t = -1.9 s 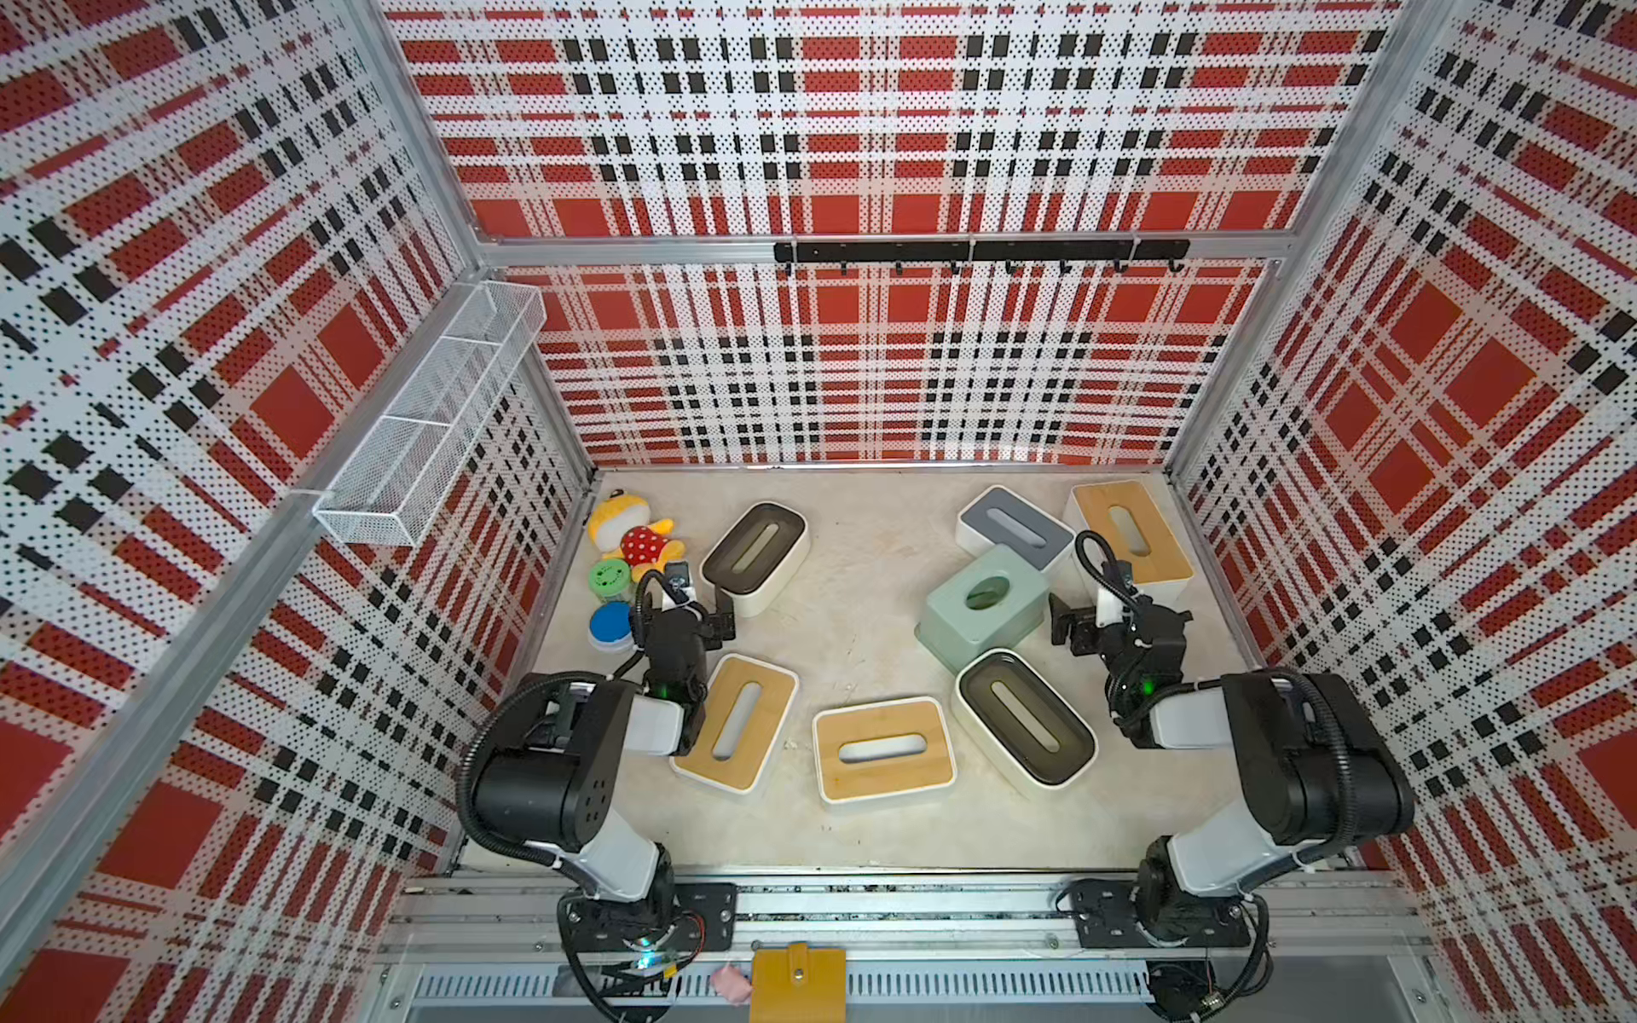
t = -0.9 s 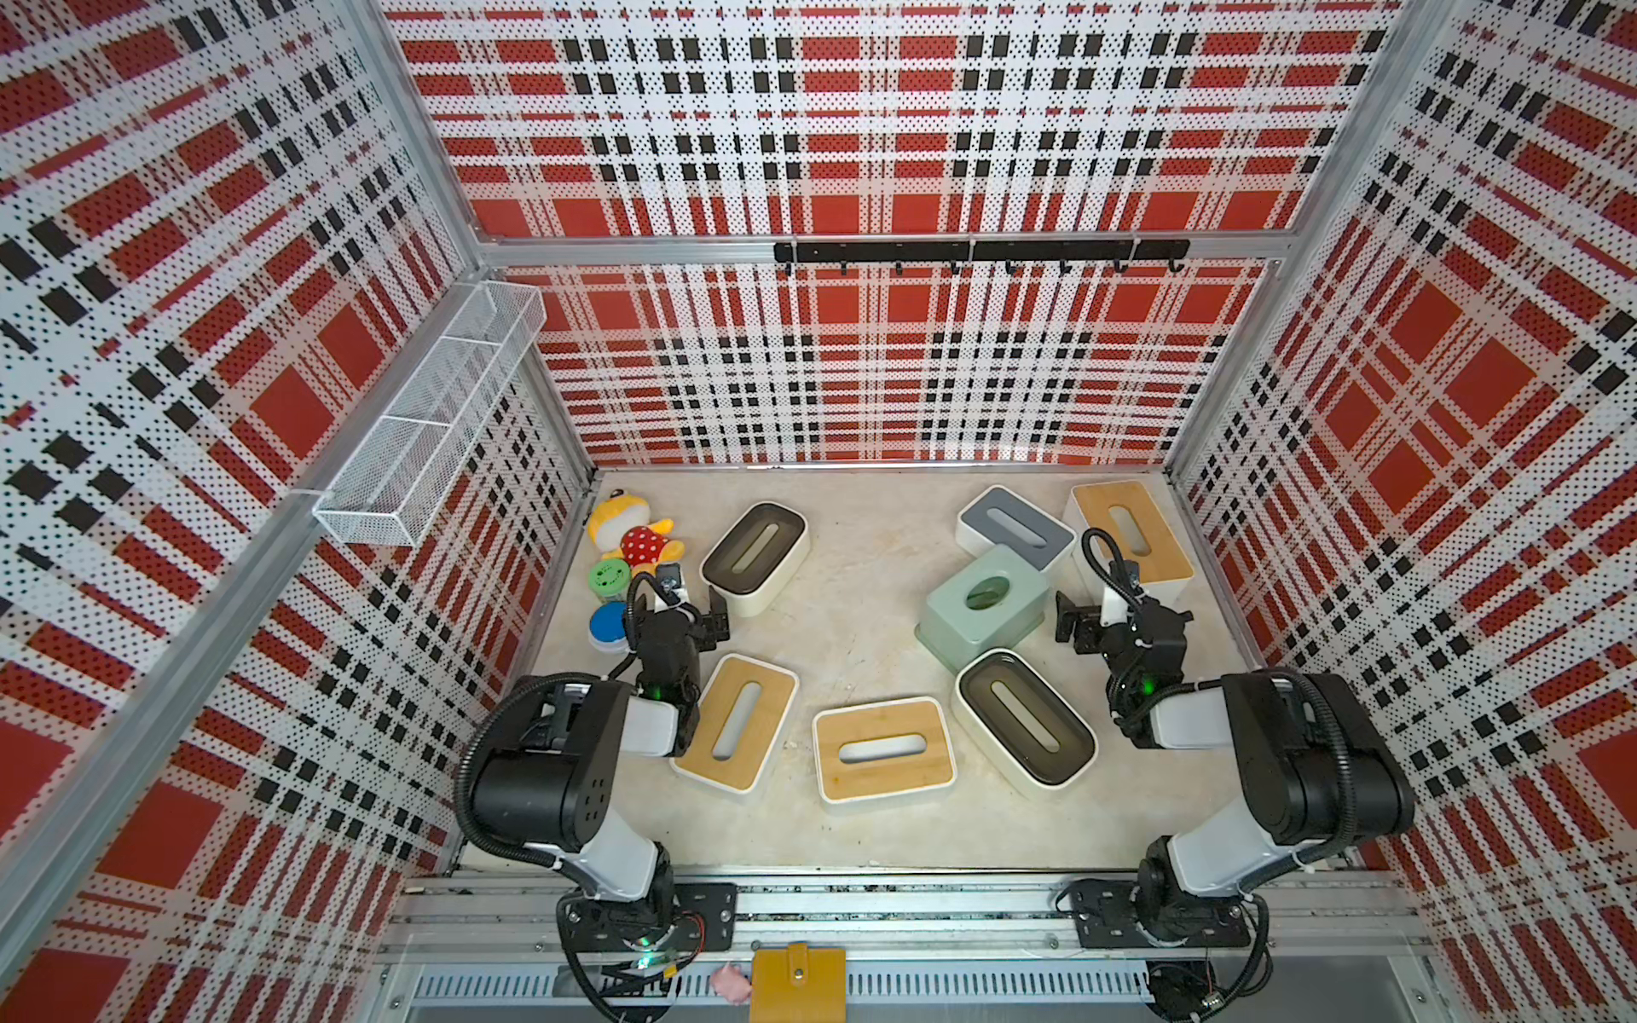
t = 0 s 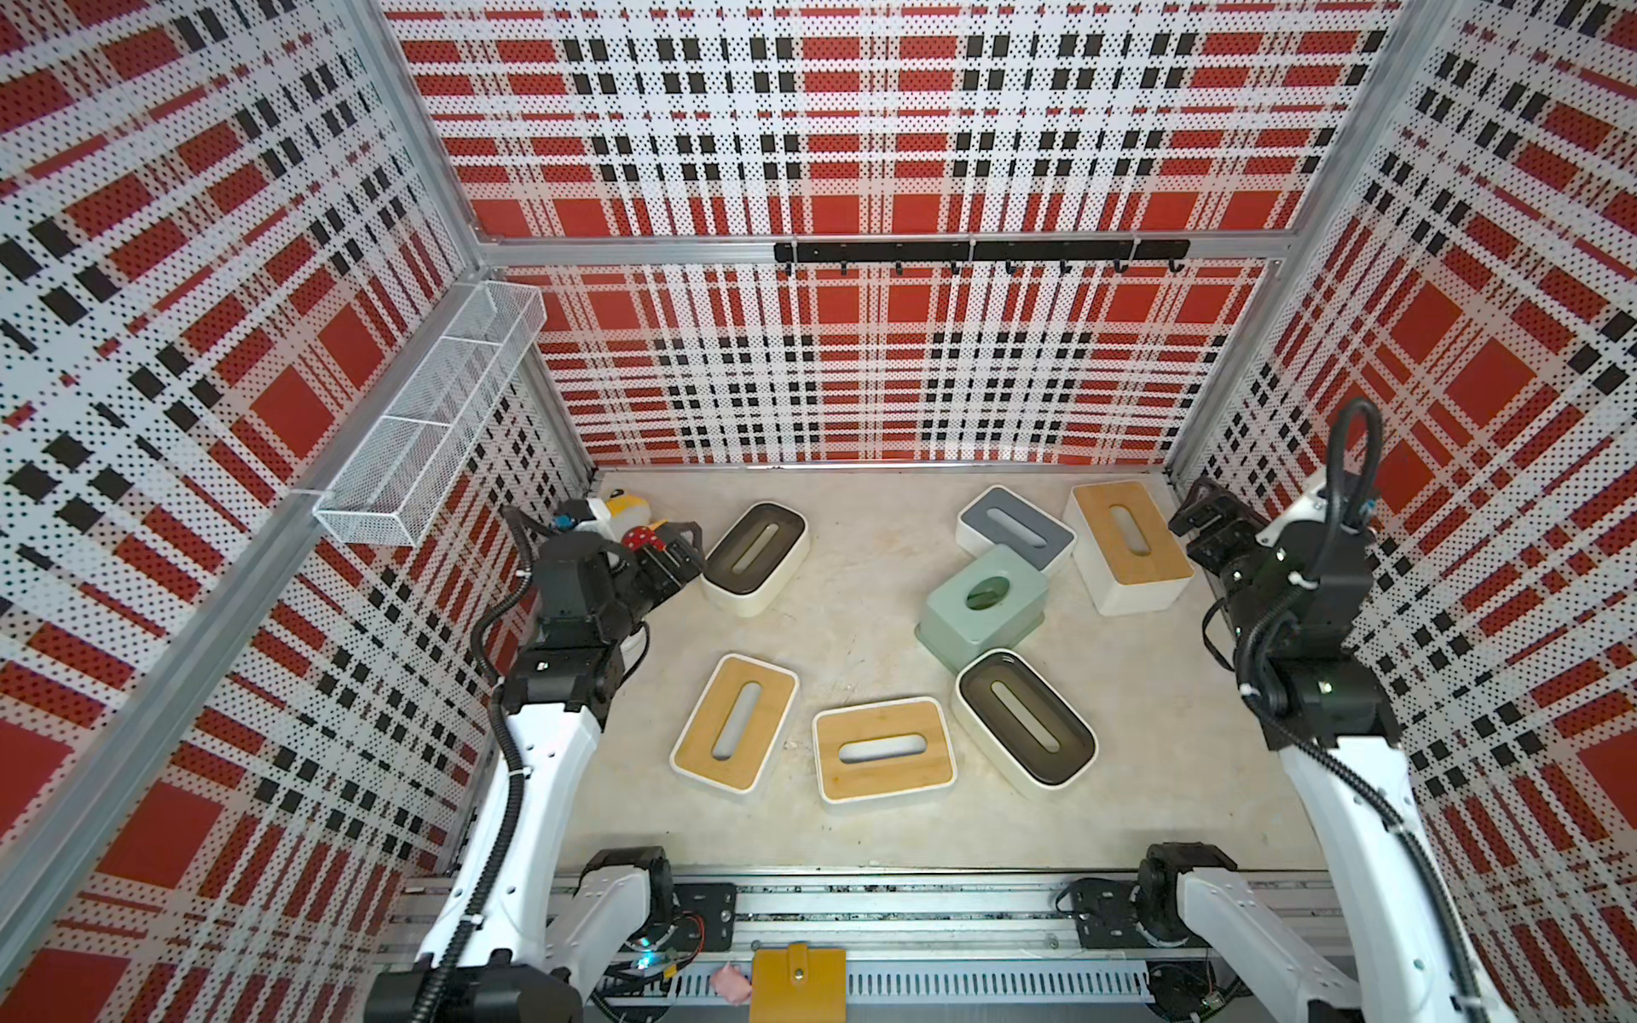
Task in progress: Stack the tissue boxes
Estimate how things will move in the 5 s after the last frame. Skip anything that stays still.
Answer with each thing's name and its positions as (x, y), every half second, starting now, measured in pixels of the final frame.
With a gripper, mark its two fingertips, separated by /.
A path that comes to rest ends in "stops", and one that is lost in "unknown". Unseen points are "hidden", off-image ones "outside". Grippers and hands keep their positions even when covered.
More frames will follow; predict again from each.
white tissue box with wooden lid: (1128, 545) (1128, 545) (1128, 545) (1128, 546) (1128, 549) (1128, 550) (1126, 552) (1021, 534) (901, 513) (853, 570) (851, 608)
robot's left gripper: (649, 566)/(698, 529) (746, 592)/(781, 560) (812, 598)/(861, 598) (837, 583)/(884, 587) (840, 582)/(887, 584) (838, 578)/(885, 577) (831, 576)/(878, 571) (788, 553)/(834, 542) (696, 544)/(748, 520) (665, 596)/(717, 561) (687, 620)/(735, 584)
robot's right gripper: (1197, 480)/(1260, 526) (1113, 524)/(1178, 550) (1084, 530)/(1146, 539) (1074, 532)/(1127, 535) (1086, 535)/(1120, 537) (1086, 535)/(1117, 537) (1085, 536)/(1113, 537) (1086, 466)/(1119, 466) (886, 513)/(908, 491) (835, 593)/(849, 570) (838, 626)/(848, 601)

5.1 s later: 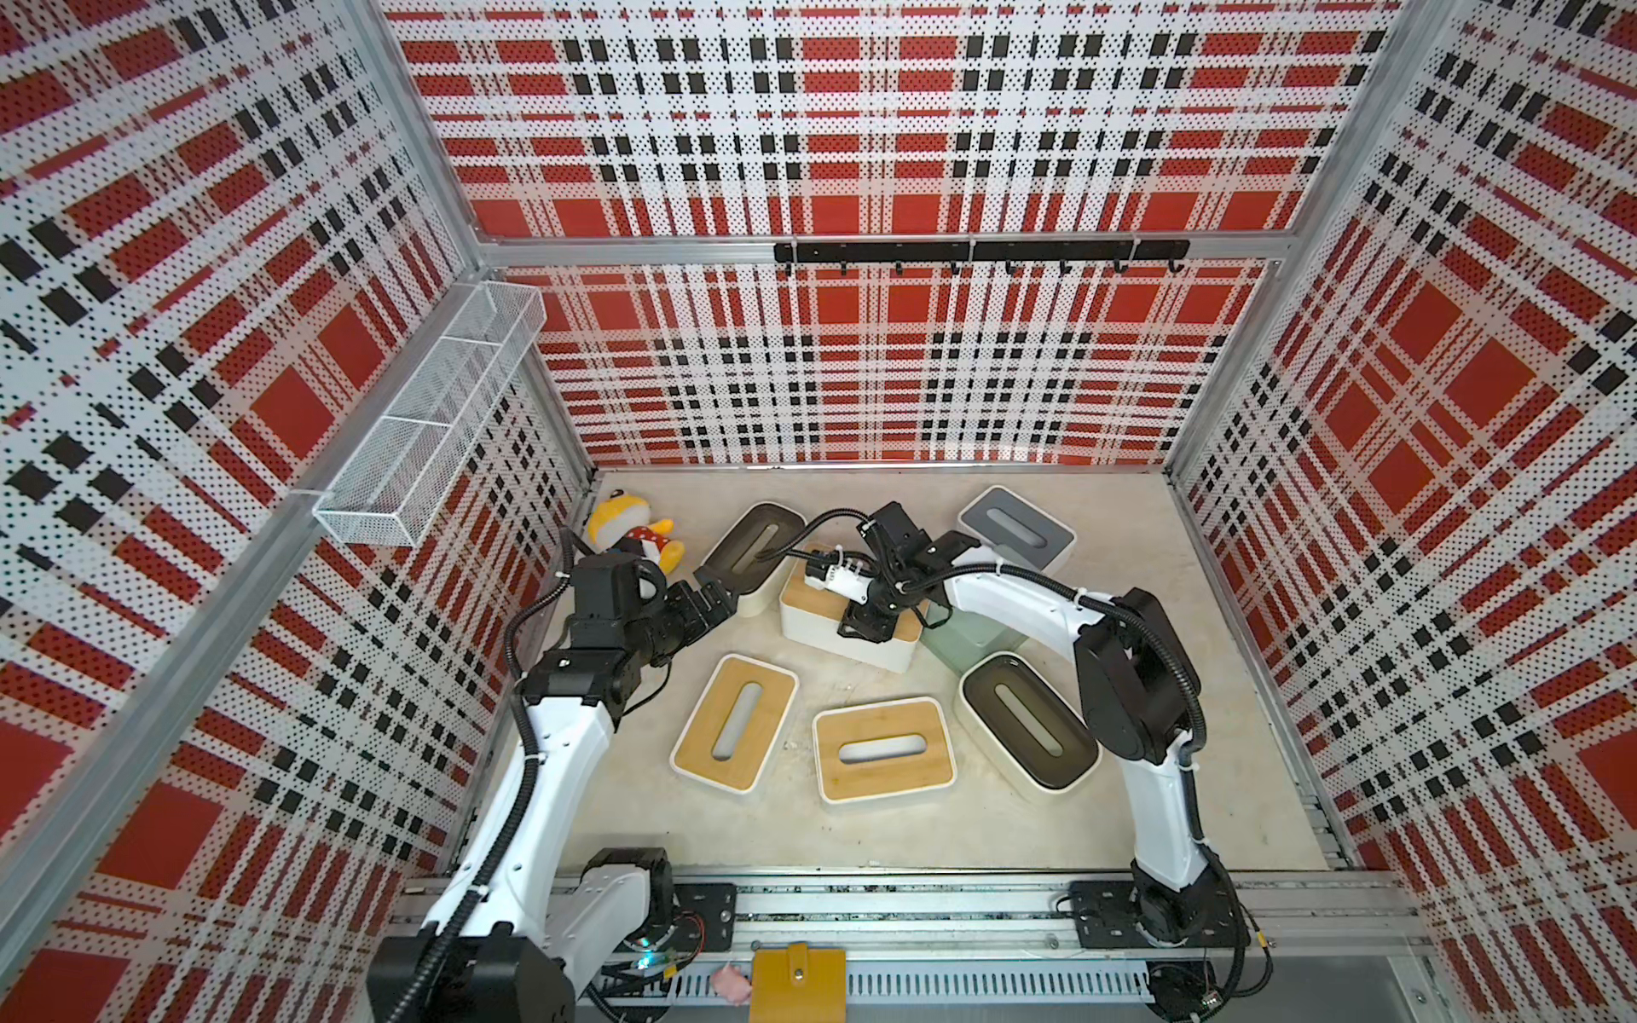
white tissue box with wooden lid: (852, 614) (868, 630) (877, 633) (878, 627) (880, 619) (880, 619) (880, 619) (880, 619) (887, 621) stops
mint green tissue box: (985, 614) (1002, 615) (1010, 616) (1010, 616) (1010, 616) (1010, 616) (1010, 616) (1010, 614) (1019, 609) stops
robot's left gripper: (691, 619)/(738, 584) (707, 618)/(754, 584) (727, 624)/(776, 594) (715, 612)/(764, 581) (707, 593)/(755, 561) (759, 593)/(812, 573) (790, 584)/(844, 574) (814, 598)/(868, 590) (816, 627)/(869, 616) (826, 622)/(878, 608) (783, 582)/(833, 561)
robot's right gripper: (841, 633)/(850, 608) (868, 661)/(875, 634) (871, 659)/(878, 628) (859, 639)/(869, 604) (877, 581)/(931, 541) (900, 599)/(954, 625) (908, 601)/(957, 636) (904, 592)/(952, 624) (908, 577)/(954, 609) (918, 575)/(965, 607) (936, 549)/(988, 578)

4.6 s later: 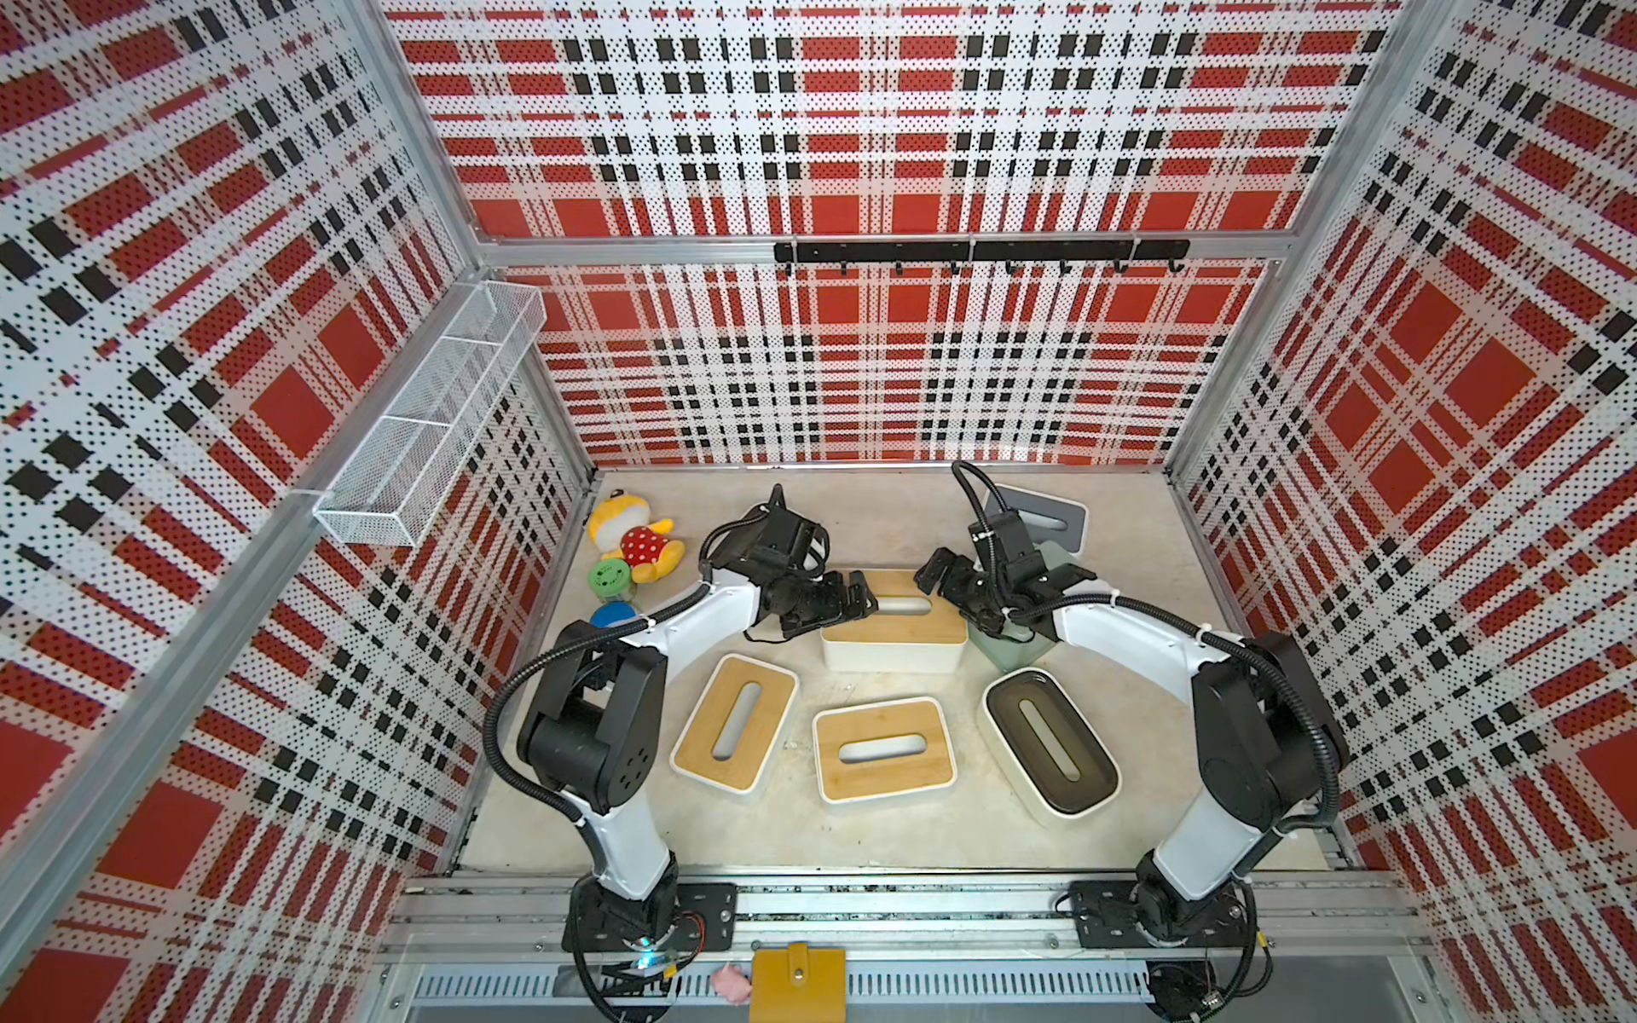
robot's left gripper: (825, 622)/(878, 607) (771, 573)/(822, 552) (697, 580)/(758, 577) (723, 617)/(776, 616) (731, 614)/(778, 613) (730, 609)/(773, 605) (738, 607)/(778, 600) stops
robot's right gripper: (919, 575)/(966, 607) (941, 541)/(994, 569) (1005, 532)/(1067, 557) (1054, 564)/(1108, 608) (1057, 592)/(1095, 633) (1055, 591)/(1083, 622) (1047, 598)/(1069, 622) (1053, 595)/(1072, 616) (1065, 552)/(1093, 578) (1045, 588)/(1080, 616) (1045, 599)/(1068, 618)

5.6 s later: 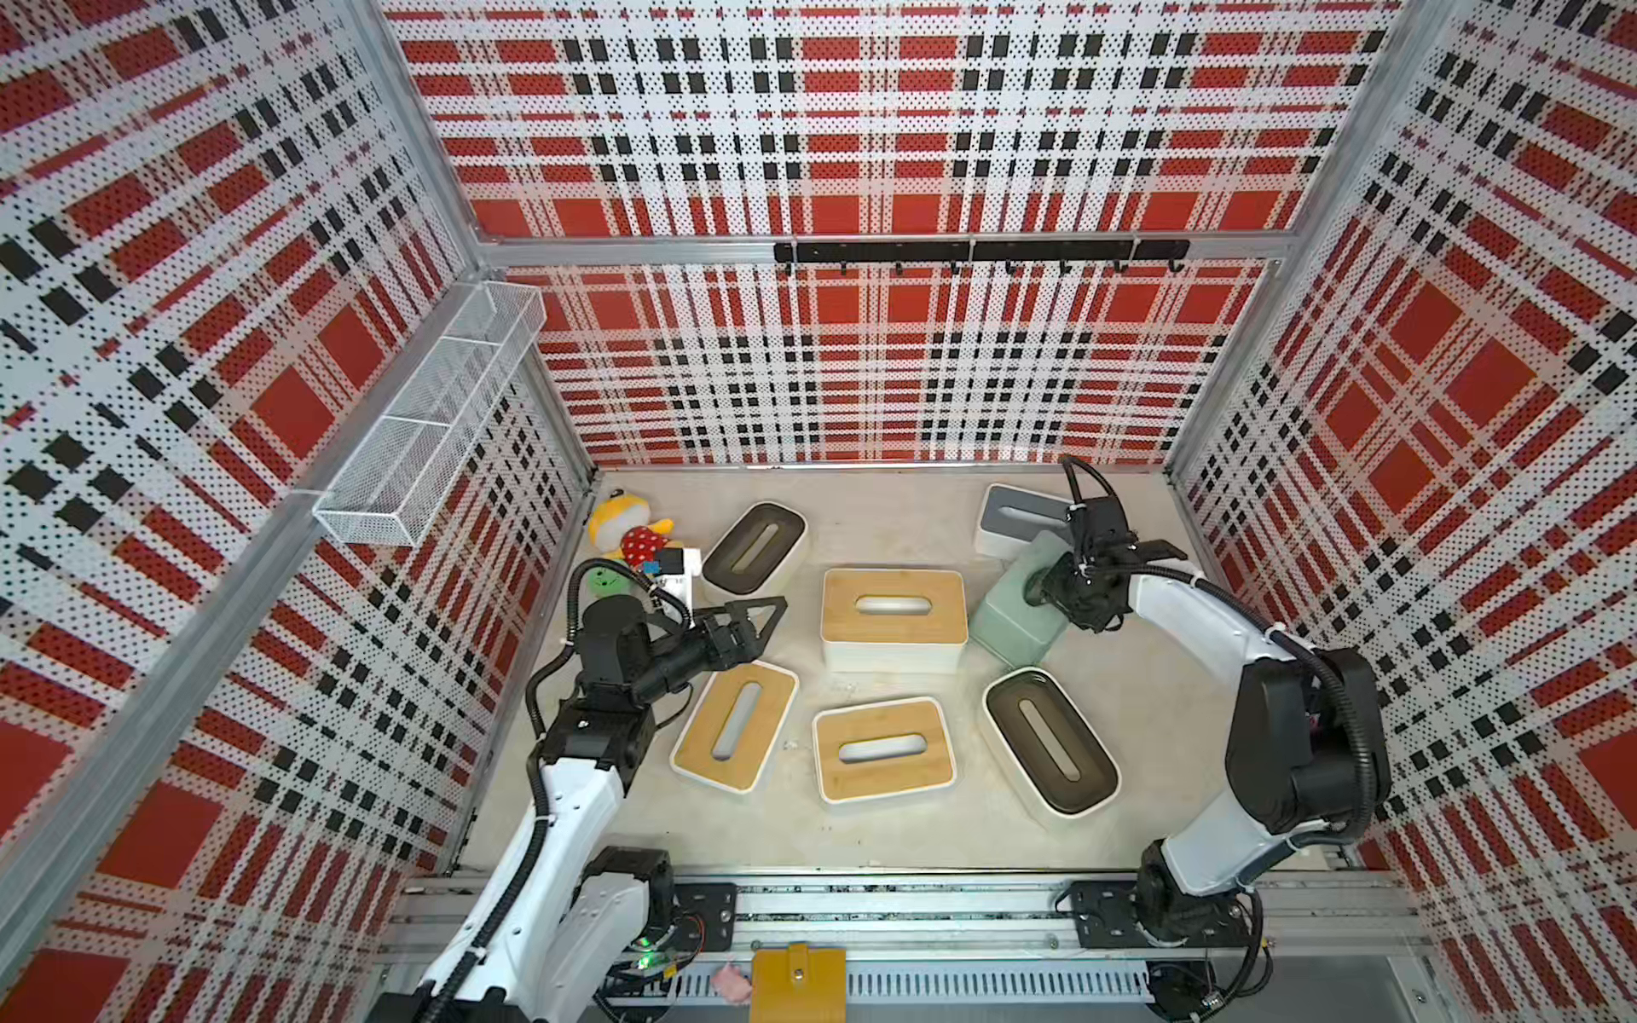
mint green tissue box: (1026, 601) (1039, 574) (997, 560) (924, 575) (908, 582) stops
robot's left gripper: (745, 609)/(783, 603) (744, 608)/(782, 602) (742, 607)/(780, 602) (742, 606)/(780, 604) (742, 603)/(780, 603) (742, 604)/(780, 605) (742, 605)/(780, 604) (740, 605)/(778, 607) (740, 610)/(779, 609) (761, 632)/(810, 635) (783, 637)/(832, 625)
robot's right gripper: (1054, 594)/(1072, 608) (1076, 564)/(1095, 578) (1030, 547)/(1049, 563) (965, 562)/(982, 581) (923, 560)/(938, 581) (918, 564)/(934, 591) (912, 560)/(930, 591) (904, 546)/(930, 583) (913, 528)/(940, 566) (1007, 505)/(1064, 537) (1001, 527)/(1029, 544)

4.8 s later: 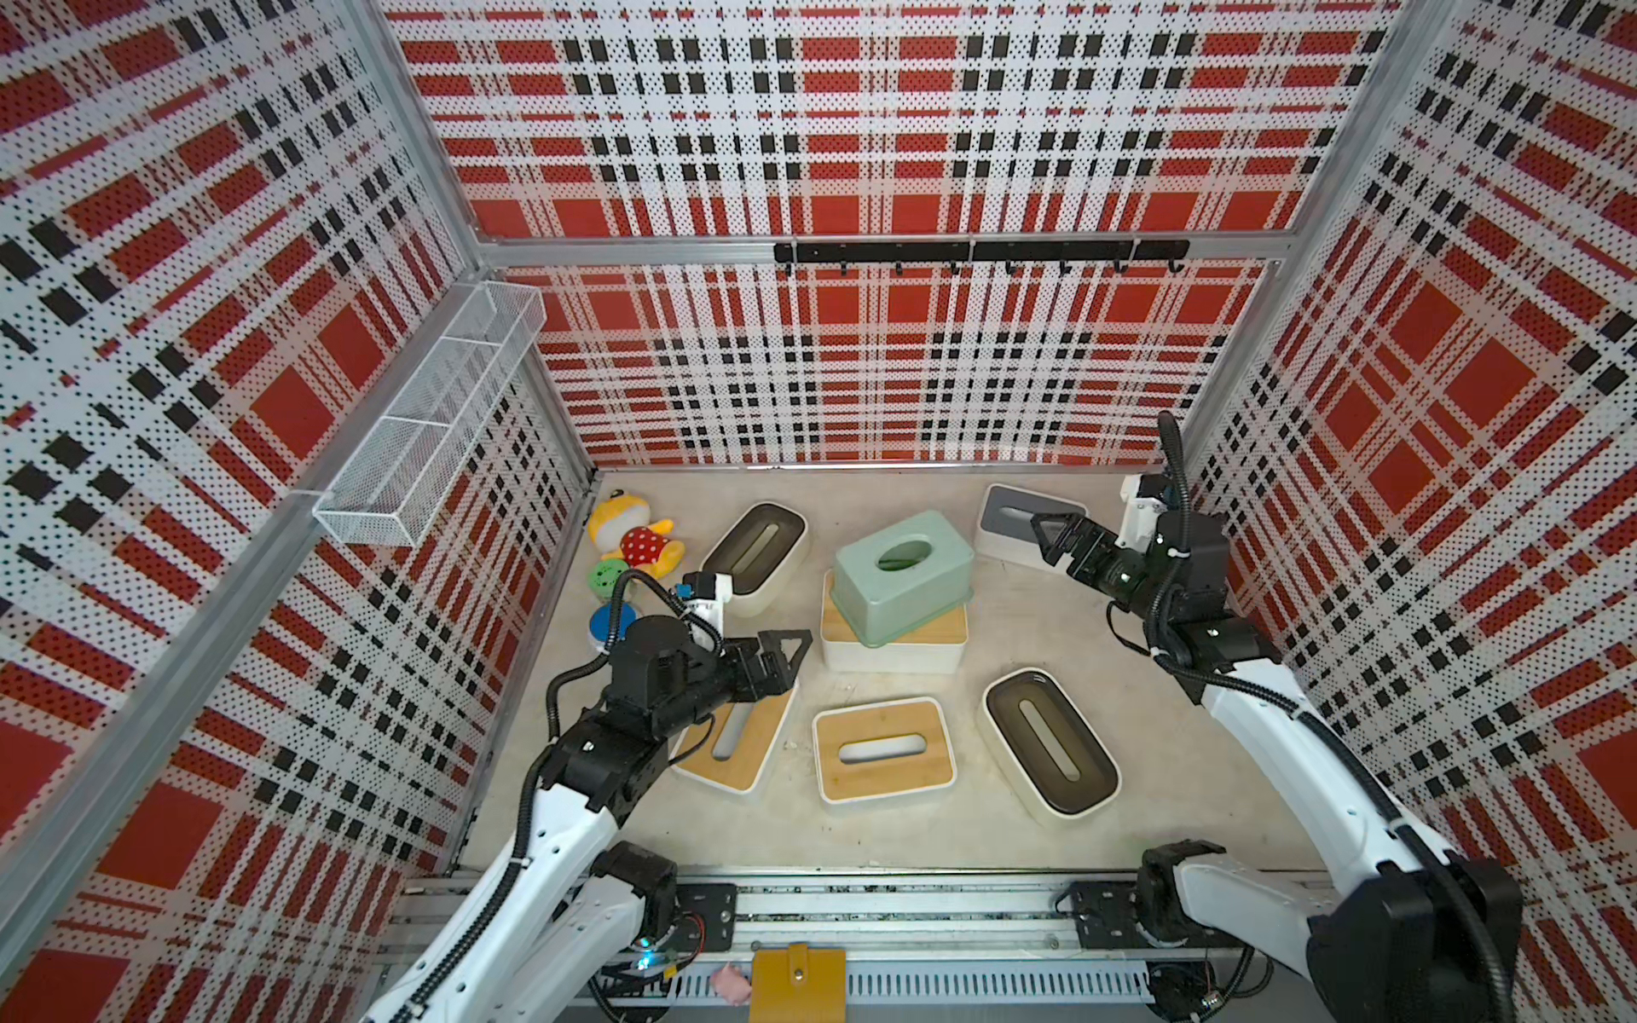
robot's left gripper: (758, 642)/(809, 636) (818, 632)/(870, 616) (845, 615)/(895, 588) (850, 603)/(899, 574) (847, 602)/(896, 572) (847, 590)/(896, 561) (839, 586)/(891, 560) stops
robot's right gripper: (1032, 518)/(1076, 541) (980, 536)/(1002, 551) (948, 544)/(975, 550) (946, 548)/(973, 555) (942, 550)/(968, 555) (940, 551)/(966, 554) (937, 562)/(963, 563) (933, 572)/(961, 572) (927, 590)/(958, 588) stops

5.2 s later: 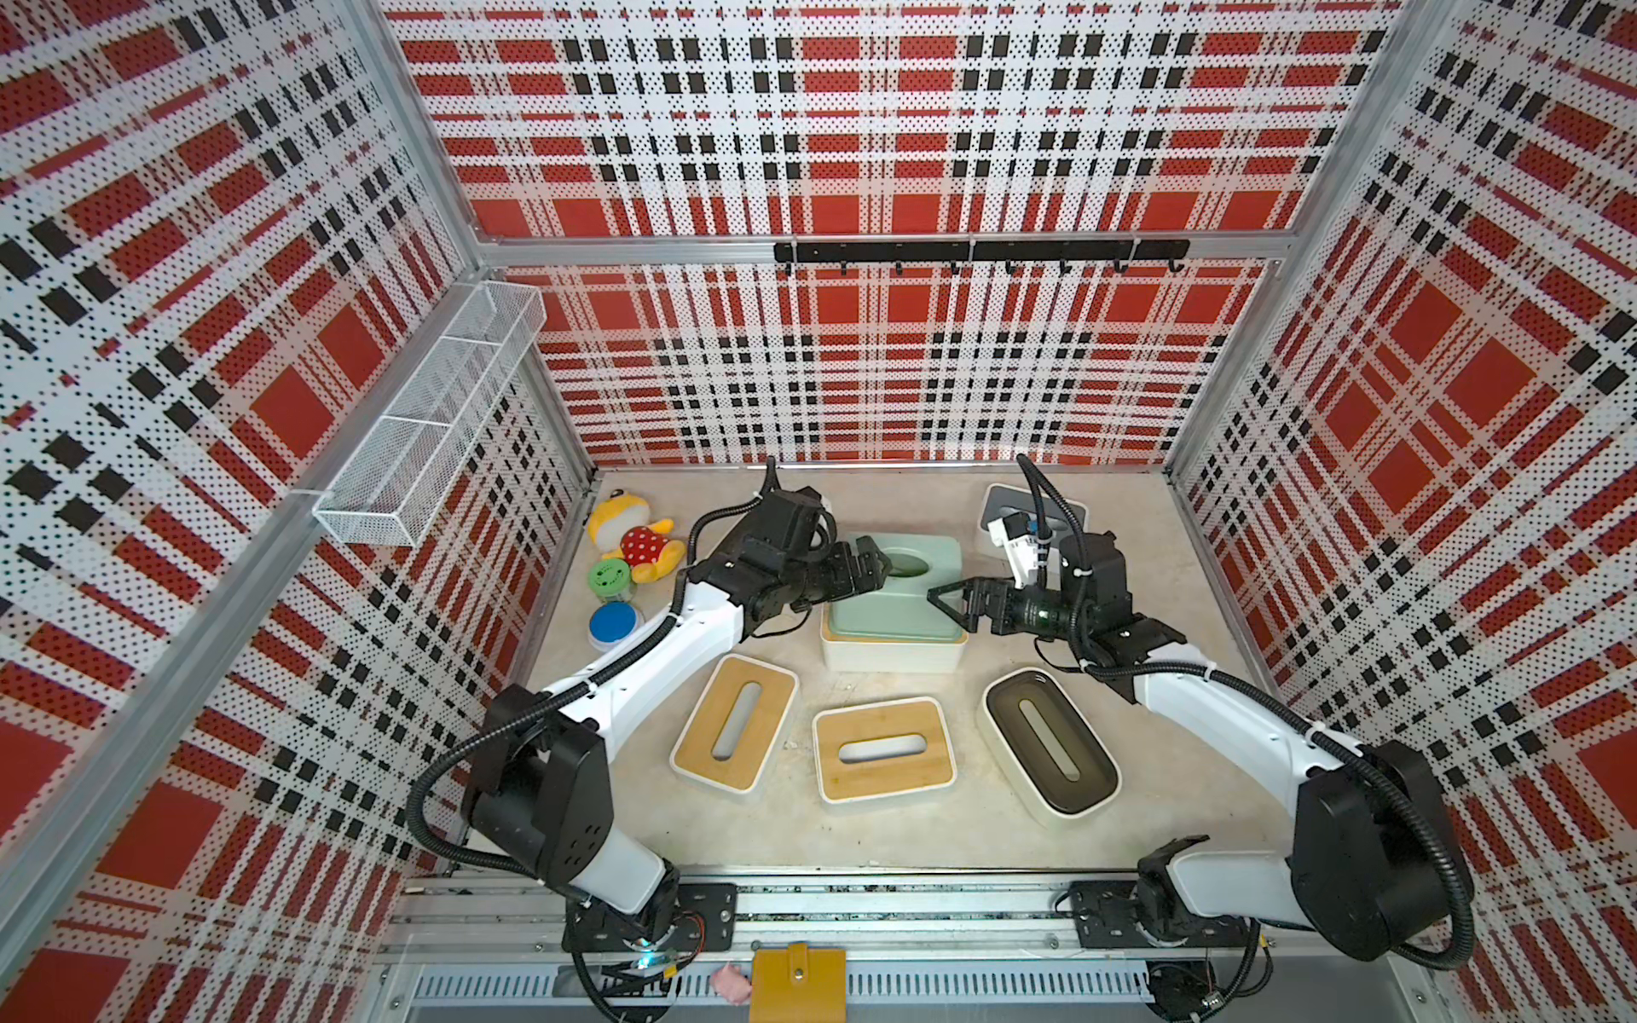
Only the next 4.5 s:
robot's left gripper: (837, 584)/(892, 566) (837, 584)/(893, 568) (836, 585)/(892, 568) (822, 570)/(878, 552) (755, 592)/(793, 574) (788, 613)/(796, 610) (812, 616)/(816, 614) (820, 615)/(824, 613) (825, 595)/(830, 593) (827, 586)/(832, 583)
robot's right gripper: (928, 596)/(959, 595) (928, 598)/(960, 597) (927, 598)/(961, 597) (940, 585)/(977, 586) (1007, 592)/(1036, 608) (991, 621)/(1001, 627) (968, 611)/(977, 616) (961, 604)/(970, 609) (962, 589)/(970, 595) (967, 577)/(974, 584)

